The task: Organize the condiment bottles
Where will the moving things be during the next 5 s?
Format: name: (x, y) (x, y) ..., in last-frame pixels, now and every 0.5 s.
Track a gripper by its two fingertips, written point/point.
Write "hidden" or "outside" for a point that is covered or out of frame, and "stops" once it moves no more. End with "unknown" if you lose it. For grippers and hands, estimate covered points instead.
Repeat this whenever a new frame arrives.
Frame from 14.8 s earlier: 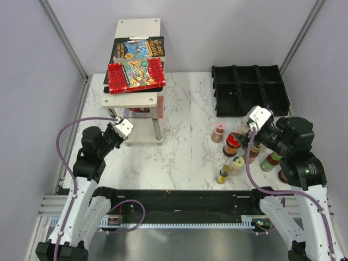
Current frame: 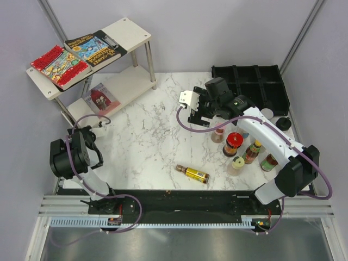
white two-tier shelf with books: (94, 73) (95, 71) (97, 69) (99, 67) (101, 65) (103, 64) (105, 62) stops
robot's left gripper: (70, 128)/(70, 128) (66, 121)/(66, 121) (63, 108)/(63, 108) (80, 75)/(80, 75) (84, 91)/(84, 91) (112, 110)/(116, 114) (123, 120)/(136, 135) (125, 127)/(138, 141) (122, 126)/(136, 139) (118, 124)/(133, 136) (116, 124)/(132, 135)
robot's right gripper: (197, 120)/(200, 100) (197, 121)/(201, 101) (198, 121)/(202, 102) (199, 121)/(203, 102) (198, 123)/(203, 103) (205, 117)/(214, 97) (222, 127)/(234, 108) (209, 156)/(211, 137) (188, 162)/(189, 144) (181, 170)/(181, 152) (179, 173)/(179, 159)

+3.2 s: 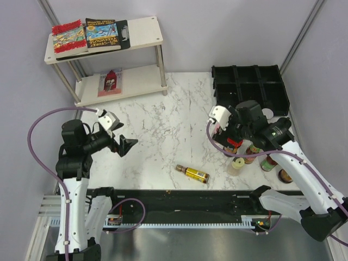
small yellow-label sauce bottle: (193, 174) (193, 174) (193, 174) (193, 174) (194, 172) (192, 167) (173, 147) (143, 117) (125, 109) (113, 118) (105, 128)
robot's left gripper: (124, 124)/(137, 139) (124, 127)/(137, 141) (121, 125)/(135, 138) (117, 124)/(133, 135) (116, 124)/(132, 135) (113, 123)/(130, 133) (93, 118)/(114, 124) (69, 120)/(95, 127) (63, 129)/(89, 136) (64, 133)/(90, 140) (65, 137)/(92, 143)
robot's right gripper: (220, 141)/(229, 122) (201, 158)/(203, 140) (185, 165)/(185, 147) (181, 173)/(181, 156) (179, 173)/(179, 163) (177, 167)/(177, 165) (157, 144)/(157, 139) (132, 105)/(135, 101) (119, 100)/(121, 96) (99, 117)/(101, 113) (98, 123)/(100, 119)

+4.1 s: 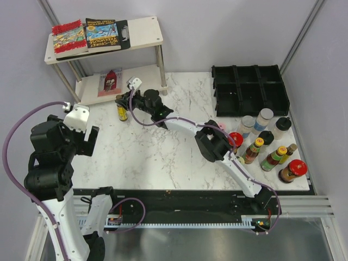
small yellow-label sauce bottle: (122, 109) (111, 120) (105, 128) (107, 130) (108, 130) (108, 130) (108, 130) hidden hidden (108, 130) (108, 130)
robot's left gripper: (63, 131)/(89, 137) (64, 134)/(91, 140) (65, 137)/(92, 144) (69, 139)/(95, 146) (75, 137)/(99, 145) (81, 132)/(105, 140) (96, 131)/(116, 140) (112, 122)/(128, 134) (165, 105)/(175, 121) (203, 113)/(210, 129) (215, 115)/(221, 132)
robot's right gripper: (116, 101)/(119, 97) (97, 120)/(99, 116) (99, 124)/(100, 120) (99, 130)/(104, 118) (102, 126)/(109, 110) (140, 90)/(150, 75) (195, 93)/(204, 78) (218, 114)/(227, 100) (234, 100)/(248, 86) (250, 99)/(268, 86) (261, 101)/(280, 89)

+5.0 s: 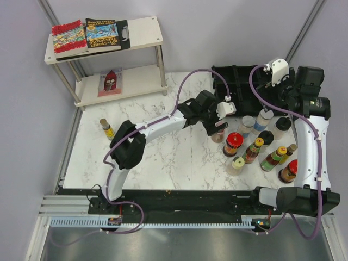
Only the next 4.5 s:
pink-capped spice jar: (219, 133) (220, 132) (220, 130) (219, 115) (224, 91) (228, 92) (227, 96) (227, 97) (226, 98) (222, 102)
robot's left gripper: (215, 116)/(220, 132) (218, 120)/(222, 135) (222, 124)/(223, 129) (221, 112)/(223, 118) (224, 84)/(227, 90) (226, 92)/(228, 98) (223, 90)/(228, 98) (219, 83)/(228, 97) (214, 84)/(224, 97) (209, 87)/(219, 101)
robot's right gripper: (261, 100)/(281, 89) (259, 105)/(279, 94) (259, 104)/(278, 94) (260, 104)/(280, 94) (260, 104)/(280, 94) (260, 105)/(281, 95) (259, 106)/(279, 96) (257, 107)/(276, 97) stops

